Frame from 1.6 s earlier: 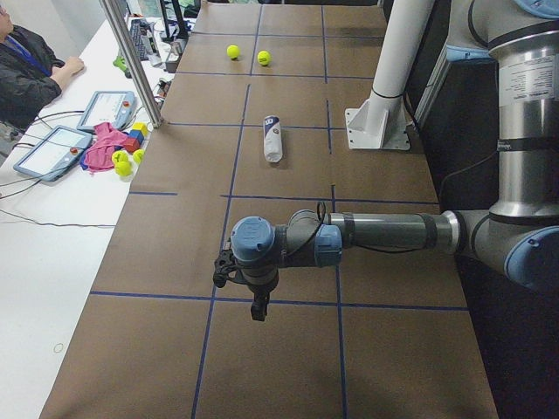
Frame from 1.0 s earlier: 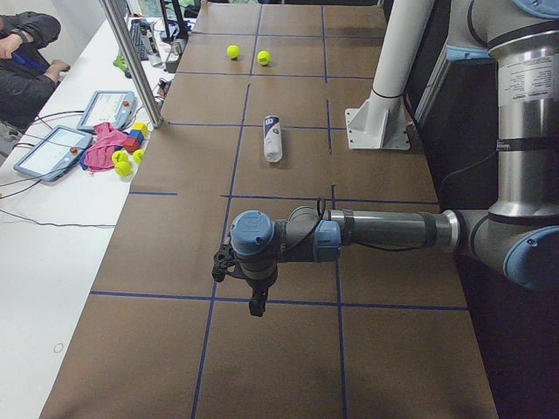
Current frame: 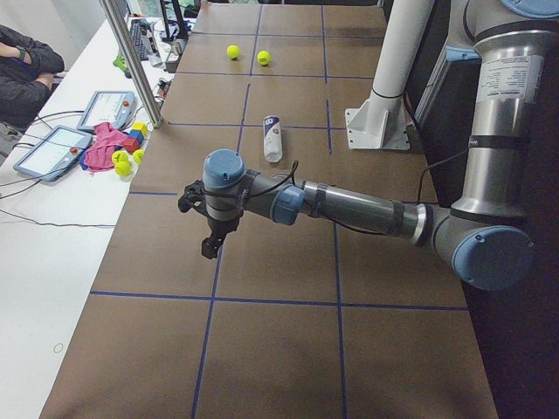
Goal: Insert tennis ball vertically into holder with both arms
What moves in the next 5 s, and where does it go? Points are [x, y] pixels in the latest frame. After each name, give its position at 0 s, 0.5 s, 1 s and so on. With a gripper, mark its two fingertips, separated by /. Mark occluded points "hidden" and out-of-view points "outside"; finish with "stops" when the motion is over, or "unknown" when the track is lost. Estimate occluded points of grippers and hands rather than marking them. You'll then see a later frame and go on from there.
robot's left gripper: [214, 256]/[232, 231] [213, 197]/[235, 182] [230, 142]/[252, 133] [255, 114]/[275, 110] [258, 104]/[278, 104] [262, 111]/[282, 113] [265, 116]/[285, 118] [264, 118]/[284, 120] [263, 122]/[282, 125] [261, 130]/[280, 132] [262, 132]/[279, 134]

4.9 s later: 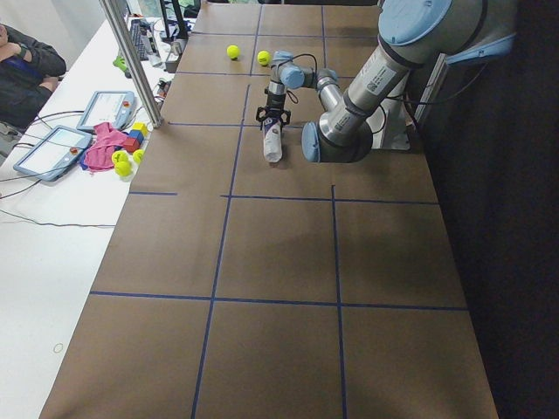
clear tennis ball can: [273, 140] [270, 131] [268, 122] [268, 111] [271, 99] [271, 92] [268, 90] [265, 93] [262, 105] [264, 106] [266, 108]
robot's left gripper: [262, 132]/[279, 134] [264, 133]/[275, 134] [260, 121]/[271, 123] [258, 93]/[270, 95] [260, 78]/[273, 78] [264, 72]/[277, 70] [260, 66]/[274, 64] [254, 81]/[268, 79] [254, 93]/[267, 90] [258, 97]/[271, 94] [258, 98]/[271, 94]

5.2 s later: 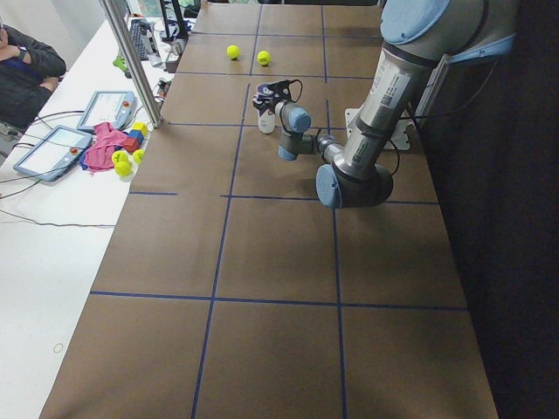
robot's right gripper: [288, 5]/outside [286, 5]/outside [280, 13]/[277, 6] [271, 27]/[268, 19] [267, 46]/[264, 37] [267, 57]/[264, 48] [267, 62]/[264, 53] [268, 66]/[265, 58] [266, 64]/[263, 58] [263, 63]/[262, 58] [268, 64]/[269, 59]

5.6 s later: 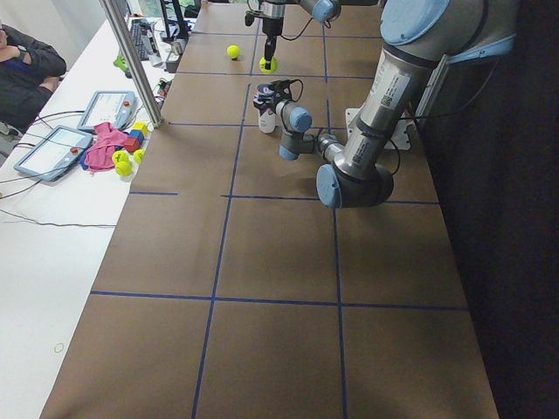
yellow tennis ball: [268, 65] [261, 75] [262, 77] [264, 84] [268, 108] [270, 121] stops
robot's right gripper: [268, 73]/[271, 67] [262, 84]/[265, 77] [263, 87]/[266, 80] [264, 88]/[267, 80] [263, 88]/[267, 77] [265, 85]/[268, 74] [261, 67]/[261, 57] [254, 46]/[250, 36] [249, 36]/[243, 26] [240, 44]/[233, 35] [240, 51]/[233, 42]

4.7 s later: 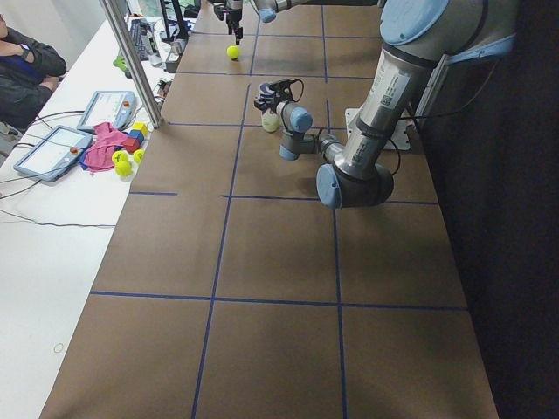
yellow tennis ball: [233, 51] [233, 51] [233, 51] [230, 50] [228, 49] [235, 51] [252, 57] [263, 63] [264, 69] [265, 82] [268, 98]
robot's right gripper: [239, 47]/[232, 38] [241, 54]/[234, 45] [241, 58]/[234, 49] [239, 58]/[234, 52] [232, 57]/[229, 51] [241, 56]/[239, 50] [261, 62]/[261, 56] [271, 72]/[272, 65] [269, 79]/[271, 72] stops

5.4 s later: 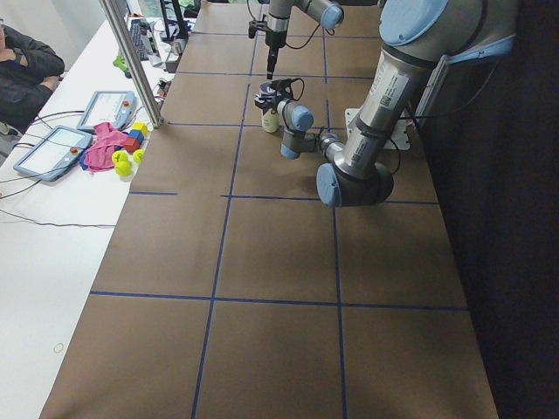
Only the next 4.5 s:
robot's left gripper: [257, 97]/[275, 92] [257, 97]/[274, 92] [255, 92]/[273, 87] [255, 78]/[273, 73] [243, 77]/[262, 71] [224, 98]/[242, 92] [205, 128]/[224, 120] [193, 169]/[210, 152] [198, 215]/[216, 194] [221, 260]/[231, 232]
robot's right gripper: [270, 83]/[272, 71] [266, 70]/[266, 60] [260, 55]/[257, 45] [259, 48]/[254, 38] [262, 30]/[255, 20] [271, 8]/[264, 0] outside outside stops

